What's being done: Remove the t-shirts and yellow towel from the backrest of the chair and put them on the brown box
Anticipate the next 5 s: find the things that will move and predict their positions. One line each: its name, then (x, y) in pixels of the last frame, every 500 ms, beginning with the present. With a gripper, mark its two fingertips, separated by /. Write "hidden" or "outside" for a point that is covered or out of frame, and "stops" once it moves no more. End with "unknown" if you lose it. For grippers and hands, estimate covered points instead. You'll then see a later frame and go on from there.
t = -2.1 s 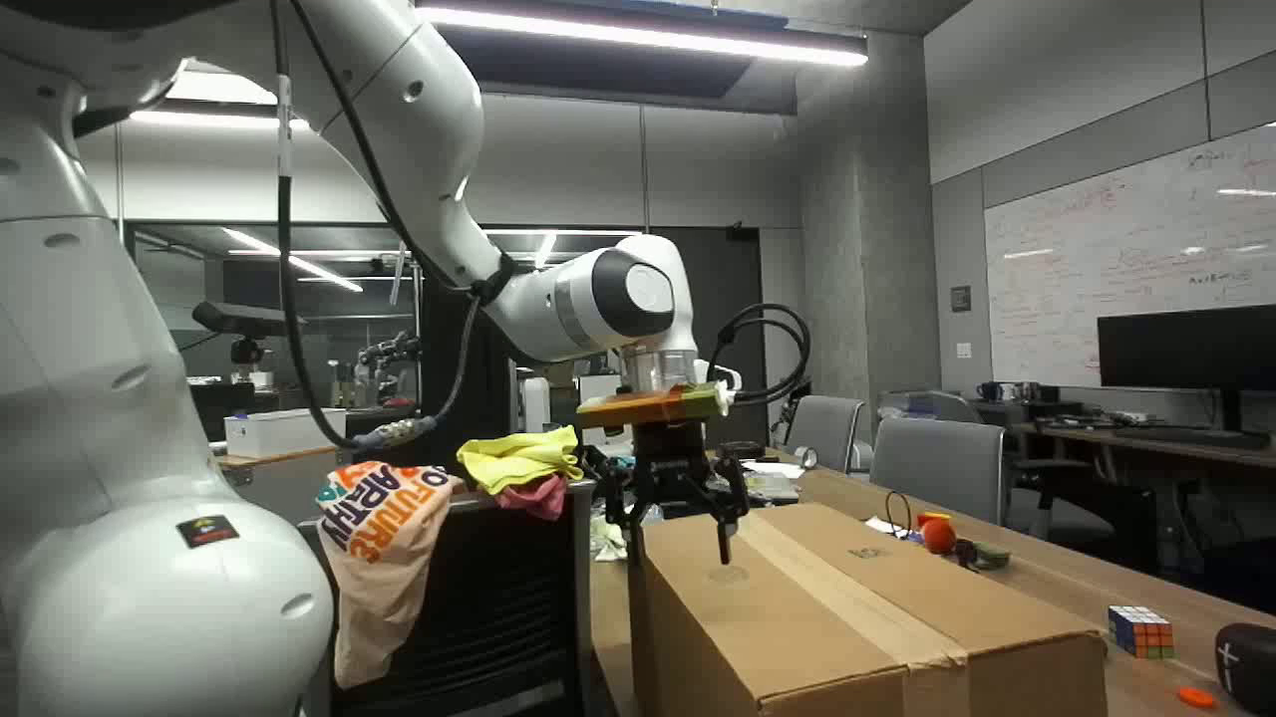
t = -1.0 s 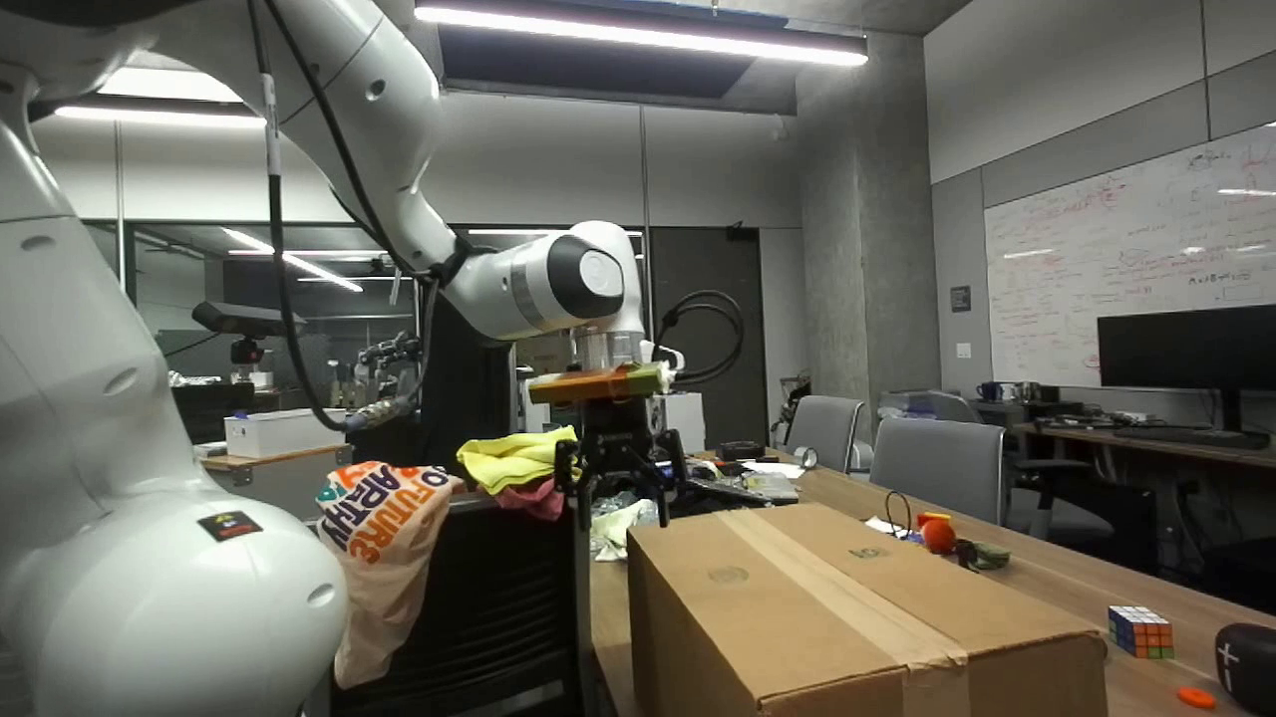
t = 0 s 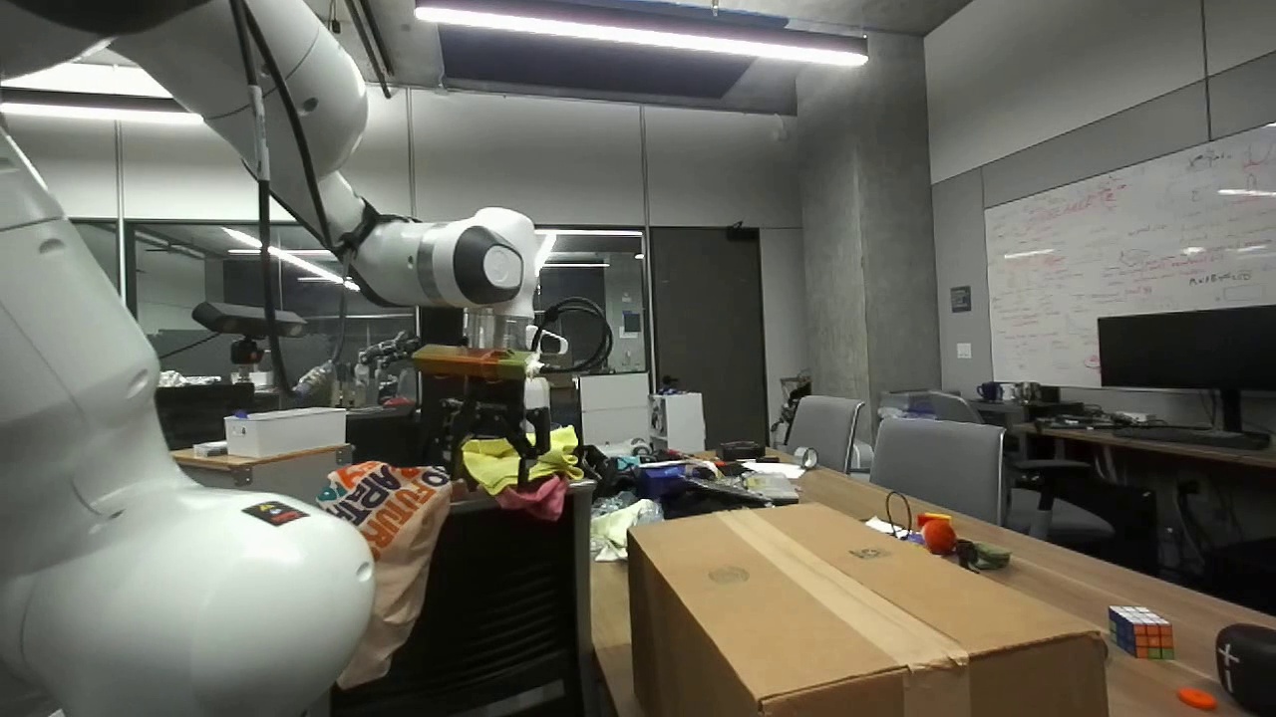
peach printed t-shirt: (383, 558) (383, 558) (383, 558) (383, 558) (383, 558) (386, 561) (388, 562) (390, 561) (393, 555) (401, 516) (419, 452)
gripper: (524, 486)/(461, 481) (499, 483)/(442, 473) (466, 493)/(409, 486) (445, 481)/(390, 474) (437, 483)/(382, 477) (426, 499)/(370, 492) (425, 503)/(381, 500) (417, 498)/(406, 498) (414, 486)/(409, 487) (411, 440)/(406, 441) (421, 373)/(416, 375)

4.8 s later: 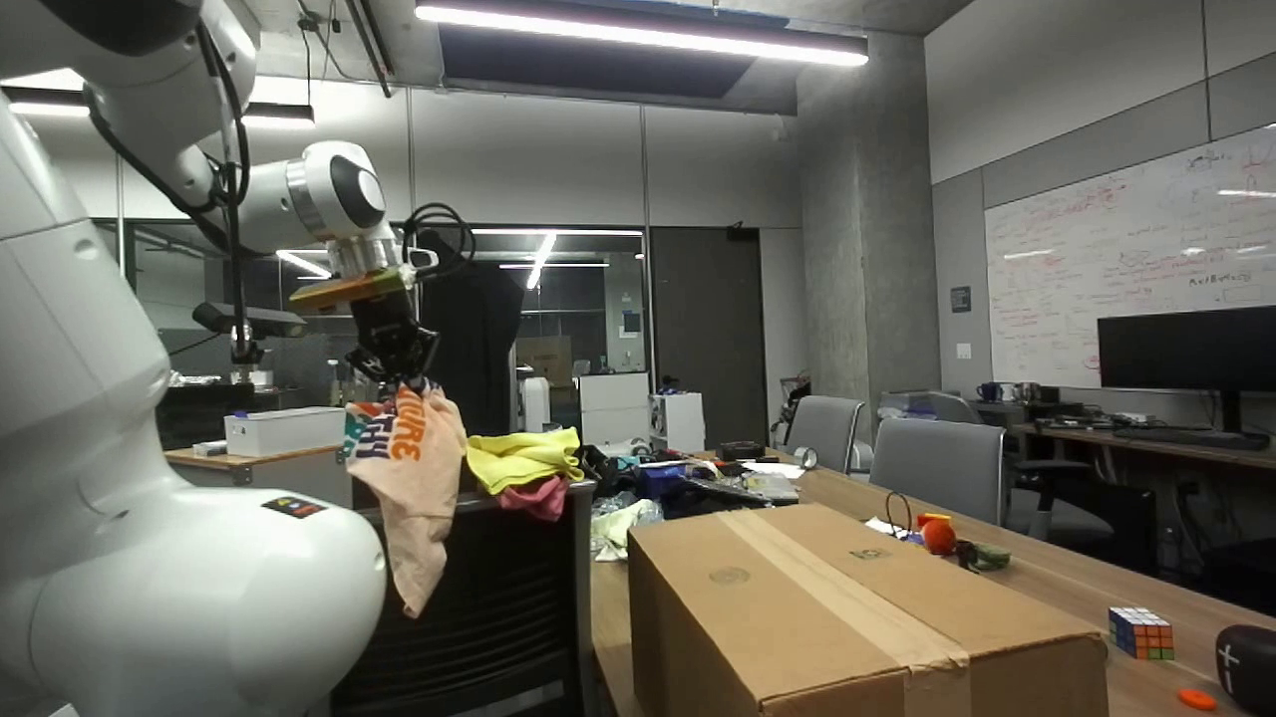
peach printed t-shirt: (409, 478) (434, 414) (502, 384) (624, 392) (700, 393) (729, 392) (783, 480) (834, 562) stops
gripper: (416, 402)/(411, 403) (431, 329)/(426, 331) (494, 298)/(490, 301) (617, 304)/(613, 307) (696, 304)/(692, 307) (725, 300)/(721, 303) (778, 286)/(775, 289) (805, 275)/(787, 294) (800, 265)/(760, 306) (712, 305)/(666, 341) (626, 346)/(572, 371)

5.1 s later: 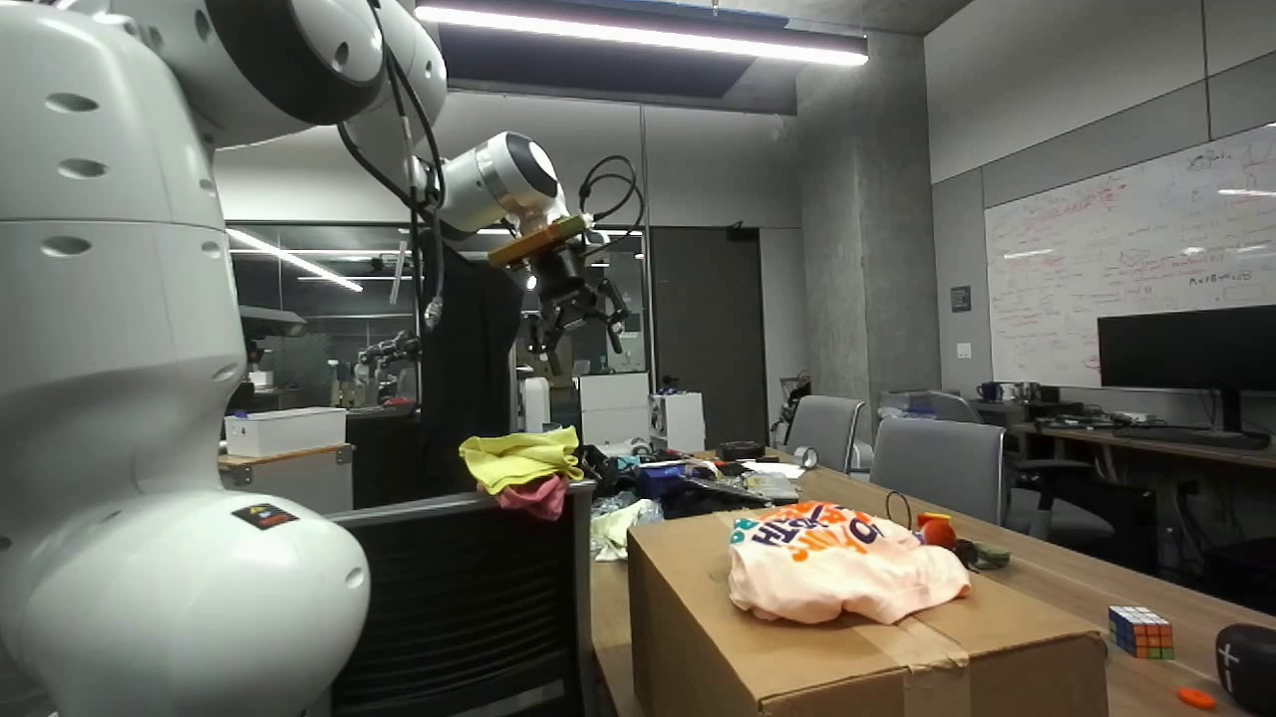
yellow towel: (520, 458) (520, 458) (520, 458) (520, 458) (523, 459) (525, 460) (530, 460) (534, 459) (543, 453) (554, 444) (553, 433)
gripper: (617, 352)/(562, 375) (560, 405)/(504, 422) (537, 430)/(482, 448) (540, 436)/(486, 453) (545, 441)/(491, 457) (556, 451)/(503, 467) (551, 460)/(520, 470) (543, 463)/(532, 467) (555, 454)/(544, 458) (569, 443)/(557, 447) (571, 434)/(560, 439)

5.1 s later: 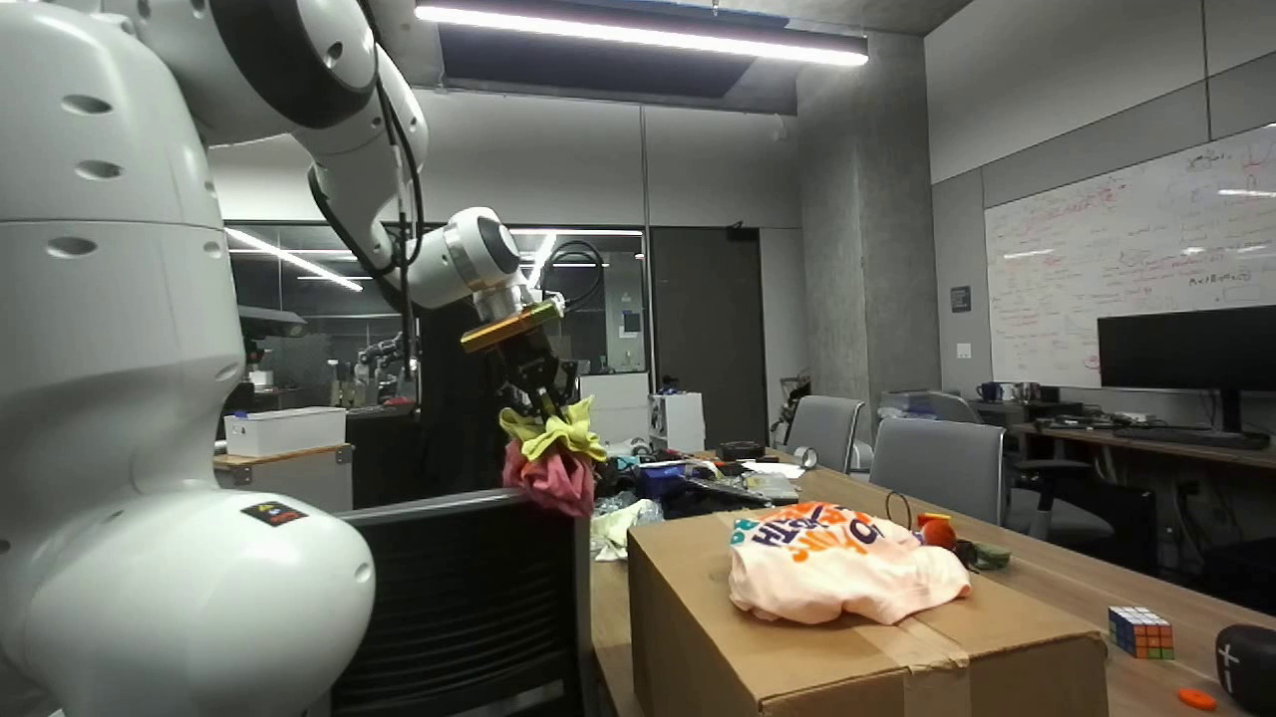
yellow towel: (552, 430) (539, 410) (549, 372) (561, 333) (578, 296) (639, 281) (708, 269) (753, 286) (804, 492) (805, 532) (805, 532)
dark pink t-shirt: (548, 478) (545, 463) (555, 441) (565, 418) (587, 388) (654, 384) (728, 384) (771, 402) (757, 555) (750, 578) (750, 578)
gripper: (566, 429)/(556, 434) (552, 406)/(541, 411) (567, 369)/(557, 375) (574, 330)/(564, 336) (588, 290)/(578, 296) (638, 270)/(628, 278) (719, 265)/(708, 272) (760, 266)/(749, 273) (783, 261)/(751, 284) (771, 306)/(716, 335) (710, 389)/(642, 410)

